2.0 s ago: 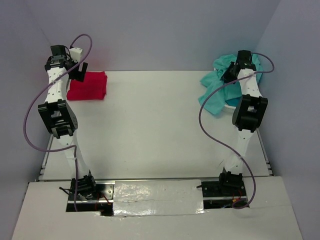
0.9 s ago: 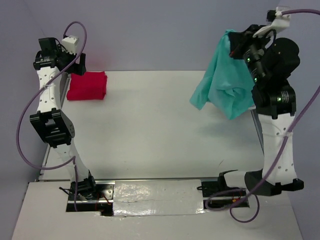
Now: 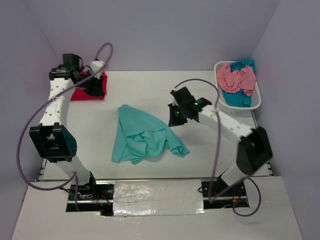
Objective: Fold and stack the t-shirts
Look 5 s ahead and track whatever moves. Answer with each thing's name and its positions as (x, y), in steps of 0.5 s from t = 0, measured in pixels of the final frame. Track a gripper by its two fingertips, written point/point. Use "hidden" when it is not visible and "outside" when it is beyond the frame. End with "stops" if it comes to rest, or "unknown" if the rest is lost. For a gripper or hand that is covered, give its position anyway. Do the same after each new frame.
turquoise t-shirt: (144, 137) (142, 139) (143, 129) (152, 98) (157, 94) (157, 120) (158, 124) (158, 121) (153, 99) (153, 82) (158, 108)
robot's left gripper: (103, 93)/(105, 95) (159, 129)/(162, 142) (155, 140)/(155, 140) (150, 75)/(150, 75) (133, 118)/(133, 134) (131, 129)/(133, 132) (129, 139)/(133, 149) (124, 135)/(124, 135) (111, 48)/(111, 48) (97, 71)/(97, 71) (115, 101)/(115, 101)
robot's right gripper: (170, 125)/(170, 125) (179, 143)/(189, 146) (175, 149)/(175, 149) (184, 77)/(184, 77) (189, 115)/(189, 115) (188, 155)/(188, 155) (190, 155)/(190, 155) (195, 149)/(195, 149) (216, 61)/(216, 61) (218, 99)/(218, 99) (207, 121)/(207, 121)

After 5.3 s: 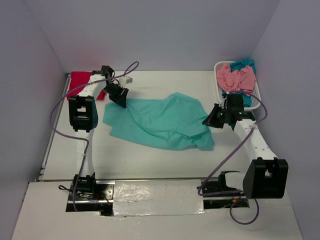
turquoise t-shirt: (161, 122) (161, 122) (161, 122) (161, 122) (162, 122) (164, 119) (158, 76) (157, 92) (154, 124) (151, 137) (150, 135)
robot's left gripper: (122, 105)/(126, 107) (116, 107)/(120, 109) (120, 116)/(125, 118) (118, 118)/(123, 120) (123, 119)/(123, 119) (122, 109)/(122, 109) (91, 39)/(91, 39) (91, 93)/(91, 93) (93, 152)/(93, 152) (90, 145)/(90, 145) (87, 152)/(87, 152)
robot's right gripper: (203, 123)/(203, 123) (204, 121)/(204, 121) (205, 122)/(205, 122) (205, 122)/(205, 122) (206, 122)/(206, 122) (206, 121)/(206, 121) (223, 33)/(223, 33) (208, 118)/(208, 118) (197, 155)/(197, 155) (194, 137)/(194, 137) (190, 129)/(190, 129)

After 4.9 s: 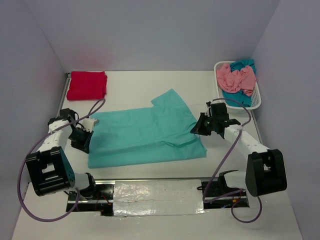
robot's left gripper: (88, 152)/(88, 152) (84, 149)/(90, 150) (80, 148)/(93, 149) (91, 153)/(91, 153) (74, 102)/(88, 109) (168, 142)/(166, 146) (171, 146)/(169, 150) (172, 151)/(172, 151) (166, 150)/(166, 150) (164, 154)/(164, 154) (166, 140)/(161, 150)
robot's right gripper: (191, 132)/(191, 132) (186, 129)/(193, 131) (192, 135)/(205, 139) (196, 154)/(196, 154) (194, 141)/(207, 149) (192, 129)/(195, 131) (192, 137)/(196, 139) (193, 138)/(193, 138) (195, 139)/(195, 139) (195, 149)/(195, 149) (193, 125)/(201, 127)

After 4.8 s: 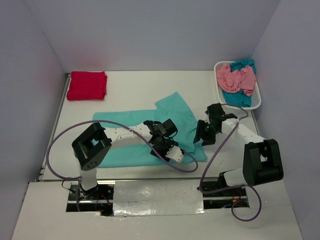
turquoise t-shirt: (149, 136) (149, 136) (149, 136) (148, 137) (148, 139) (147, 142) (146, 144) (144, 138) stops
robot's left gripper: (165, 149)/(160, 157) (121, 101)/(126, 108) (89, 113)/(97, 113) (93, 113)/(100, 112) (102, 117)/(102, 117) (94, 118)/(94, 118) (94, 134)/(94, 134) (98, 104)/(98, 104) (93, 105)/(98, 105) (99, 105)/(104, 105) (102, 107)/(102, 107)
robot's right gripper: (194, 142)/(201, 144) (184, 93)/(191, 94) (175, 93)/(183, 94) (174, 95)/(174, 95) (174, 98)/(174, 98) (183, 111)/(183, 111) (189, 133)/(189, 133) (181, 105)/(181, 105) (178, 107)/(178, 107) stops

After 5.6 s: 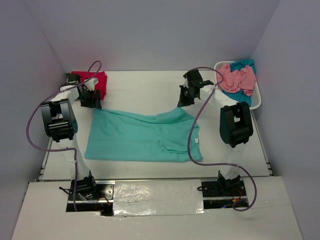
robot's left gripper: (93, 107)/(102, 108) (102, 109)/(102, 109) (101, 127)/(101, 127) (97, 133)/(97, 133) (93, 132)/(96, 136) (82, 120)/(85, 123) (99, 129)/(100, 131) (93, 139)/(94, 141) (87, 127)/(92, 138) (92, 135)/(93, 149) (90, 140)/(90, 140)
robot's right gripper: (179, 106)/(179, 106) (179, 106)/(179, 106) (187, 131)/(187, 131) (186, 134)/(186, 134) (184, 141)/(184, 141) (184, 141)/(184, 141) (184, 141)/(184, 141) (183, 140)/(183, 140) (183, 137)/(183, 137) stops

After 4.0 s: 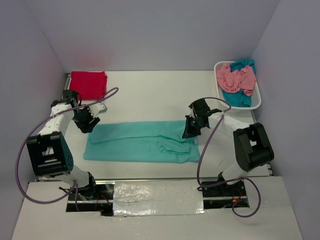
robot's left gripper: (87, 124)/(92, 131) (92, 134)/(94, 148) (90, 141)/(90, 141) (90, 122)/(90, 122) (89, 119)/(89, 119) (89, 137)/(89, 137) (86, 116)/(90, 131) (113, 87)/(119, 101) (162, 129)/(164, 133) (165, 132)/(165, 132) (164, 129)/(164, 129)
robot's right gripper: (183, 137)/(183, 137) (183, 137)/(183, 137) (182, 137)/(182, 137) (181, 125)/(181, 125) (184, 123)/(184, 123) (185, 135)/(185, 135) (184, 138)/(184, 138) (184, 140)/(184, 140) (184, 140)/(184, 140) (184, 140)/(184, 140) (185, 129)/(185, 129)

